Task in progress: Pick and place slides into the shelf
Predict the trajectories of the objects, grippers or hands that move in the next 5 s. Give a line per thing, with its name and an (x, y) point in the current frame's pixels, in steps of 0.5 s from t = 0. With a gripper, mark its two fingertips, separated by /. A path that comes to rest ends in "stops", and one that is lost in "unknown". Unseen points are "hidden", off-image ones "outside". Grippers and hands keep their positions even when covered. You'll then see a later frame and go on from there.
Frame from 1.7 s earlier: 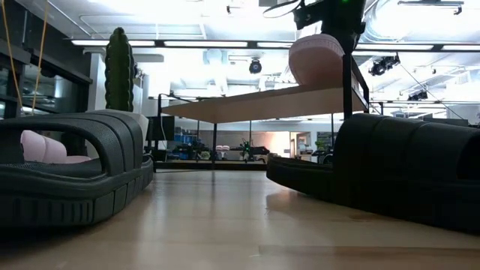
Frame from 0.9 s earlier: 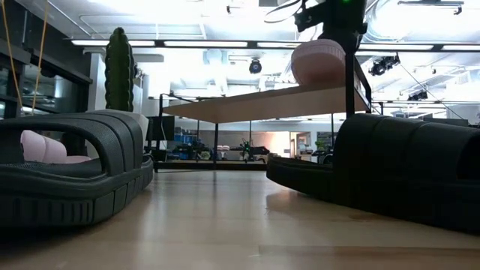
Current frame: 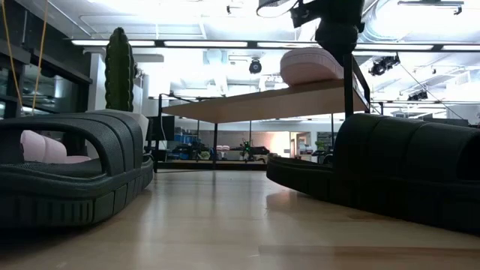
pink slide sandal: (316, 70) (318, 69) (316, 68) (313, 67) (310, 66) (307, 66) (305, 67) (305, 66) (311, 65) (317, 64) (318, 64)
robot's right gripper: (330, 81)/(332, 77) (337, 79)/(339, 75) (332, 80)/(334, 77) (327, 80)/(329, 77) (322, 70)/(324, 69) (320, 70)/(323, 68) (323, 67)/(324, 66) (327, 54)/(330, 54) (332, 56)/(336, 53) stops

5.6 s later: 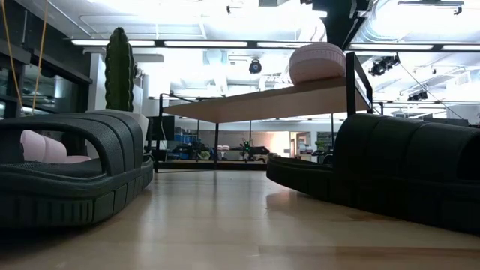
robot's right gripper: (330, 61)/(337, 57) (334, 59)/(338, 56) (317, 50)/(320, 52) (282, 15)/(284, 28) outside/(288, 12) outside (280, 22)/(282, 27) stops

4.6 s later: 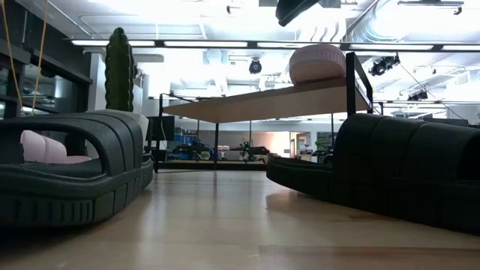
pink slide sandal: (36, 156) (36, 156) (36, 156) (36, 156) (30, 153) (27, 135) (29, 96) (66, 86) (90, 45) (137, 21) (176, 3)
robot's left gripper: outside outside (2, 117)/outside (15, 113)/outside (2, 120)/outside (8, 116)/(6, 117) (32, 57)/(30, 59) (88, 53)/(88, 54) (140, 24)/(139, 24) outside outside
robot's right gripper: (278, 21)/(281, 26) (279, 21)/(282, 26) (279, 20)/(282, 26) (279, 20)/(282, 26) (279, 21)/(281, 26) (279, 20)/(281, 26) (279, 21)/(281, 26) (292, 32)/(293, 33) (305, 40)/(307, 38) (313, 41)/(316, 38) (325, 11)/(329, 11)

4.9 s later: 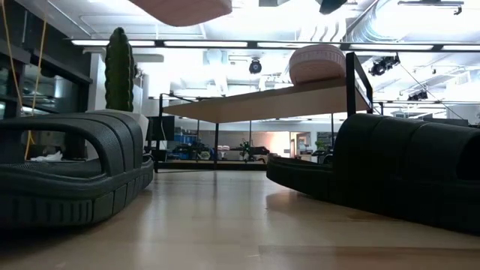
pink slide sandal: (319, 67) (319, 67) (319, 67) (319, 67) (319, 67) (319, 67) (319, 67) (319, 67) (319, 67) (320, 68) (333, 64)
pink slide sandal: (174, 2) (186, 6) (221, 6) (225, 13) (235, 24) (243, 35) (249, 46) (255, 56) (259, 63) (266, 64) (274, 60)
wooden shelf with black metal frame: (270, 107) (270, 107) (270, 107) (270, 107) (270, 107) (270, 107) (270, 107) (270, 107) (270, 107) (271, 107) (280, 105)
robot's left gripper: outside outside outside outside (253, 11)/(253, 11) (257, 29)/(257, 29) (263, 36)/(263, 36) (270, 48)/(270, 48) (275, 50)/(275, 50) (280, 55)/(280, 55) (294, 43)/(294, 43)
robot's right gripper: (322, 17)/(326, 16) outside stops

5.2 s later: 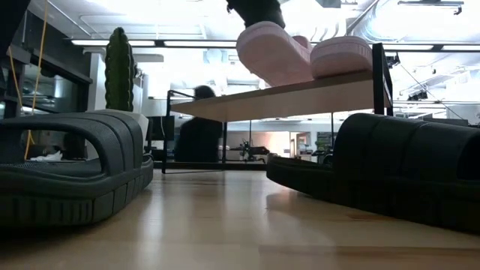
pink slide sandal: (277, 57) (278, 58) (279, 60) (279, 64) (280, 68) stops
robot's left gripper: (293, 44)/(293, 44) (283, 48)/(283, 49) (290, 48)/(290, 49) (294, 49)/(295, 50) (293, 47)/(297, 51) (283, 49)/(288, 56) (270, 40)/(274, 47) outside outside outside outside
robot's right gripper: outside outside outside outside outside outside outside outside (323, 24)/(327, 22) (320, 36)/(320, 36) (300, 42)/(300, 42)

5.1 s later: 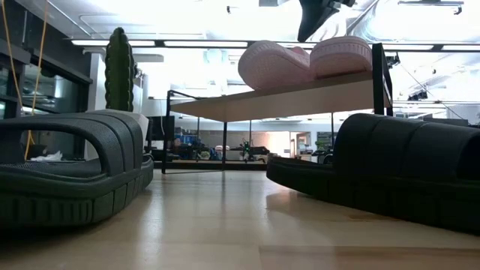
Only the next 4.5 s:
pink slide sandal: (342, 61) (341, 61) (355, 62) (359, 61) (359, 61) (362, 61) stops
pink slide sandal: (280, 68) (280, 70) (293, 71) (295, 72) (296, 73) (305, 72) stops
wooden shelf with black metal frame: (285, 104) (284, 105) (296, 105) (298, 104) stops
robot's right gripper: (300, 42)/(300, 42) (297, 58)/(297, 58) (311, 63)/(311, 63) (312, 70)/(312, 70) (307, 74)/(307, 74) (323, 75)/(323, 75) (300, 72)/(300, 72) (292, 65)/(292, 65) (285, 44)/(285, 44) outside

